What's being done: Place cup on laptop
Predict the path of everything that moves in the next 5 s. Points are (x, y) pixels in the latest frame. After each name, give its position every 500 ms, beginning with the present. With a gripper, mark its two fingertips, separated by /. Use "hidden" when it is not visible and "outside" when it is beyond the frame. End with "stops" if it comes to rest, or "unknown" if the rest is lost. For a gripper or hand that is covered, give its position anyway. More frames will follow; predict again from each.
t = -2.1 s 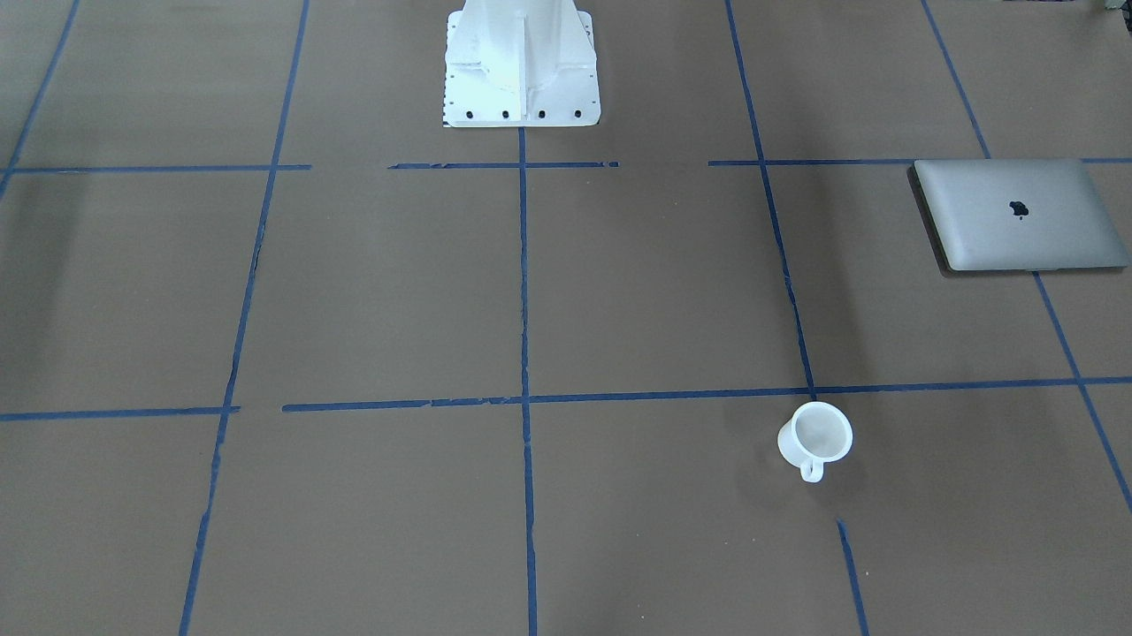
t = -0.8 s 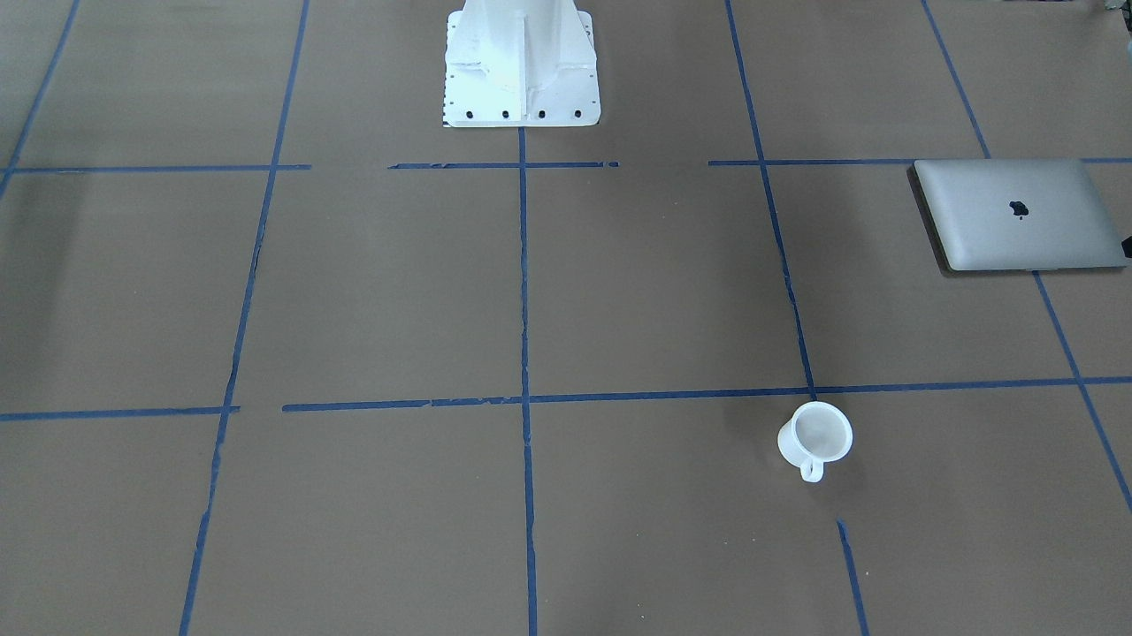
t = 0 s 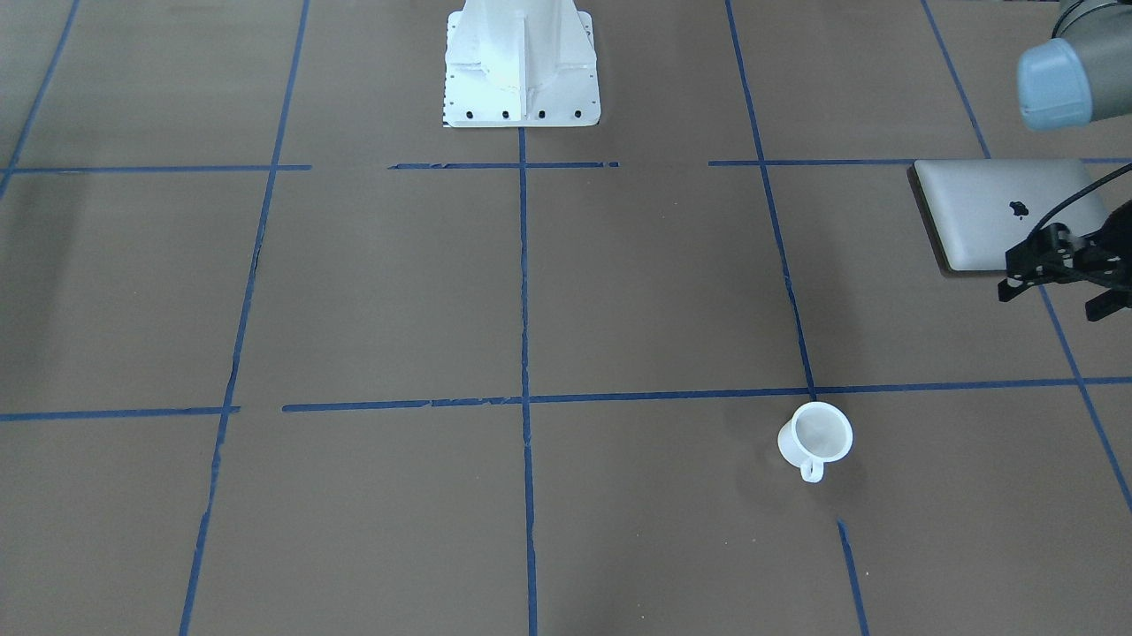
white cup: (815, 438) (815, 438) (815, 438) (815, 438) (815, 438) (815, 438) (818, 438) (822, 438) (861, 427) (947, 365) (1001, 297)
robot's left gripper: (1085, 315)/(1003, 296) (971, 342)/(890, 325) (911, 407)/(836, 400) (880, 473)/(808, 468) (859, 478)/(791, 471) (847, 478)/(786, 472) (828, 474)/(779, 469) (808, 475)/(795, 473) (860, 494)/(848, 492) (959, 431)/(947, 431) (1020, 321)/(1009, 321)

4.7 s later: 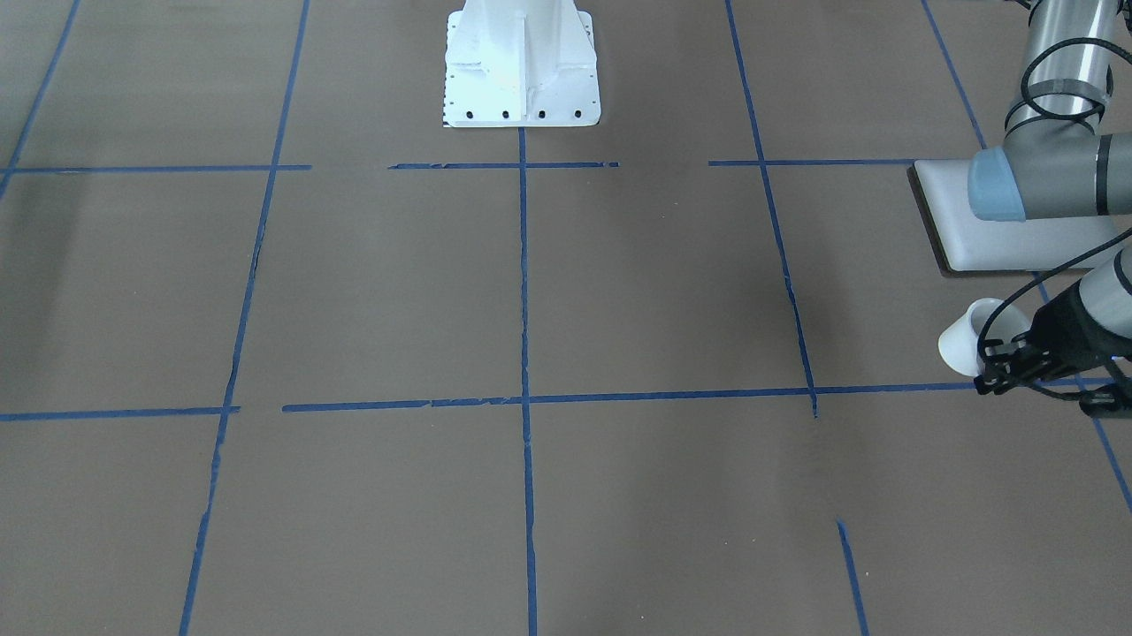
white cup: (983, 339) (1014, 265) (1042, 196) stops
robot's left gripper: (991, 388)/(979, 388) (1035, 282)/(1025, 282) (1054, 235)/(1045, 235) (1057, 232)/(1050, 233) (1059, 231)/(1043, 232) (1063, 226)/(1018, 224) (1065, 234)/(1016, 227) outside/(1111, 254) outside outside outside

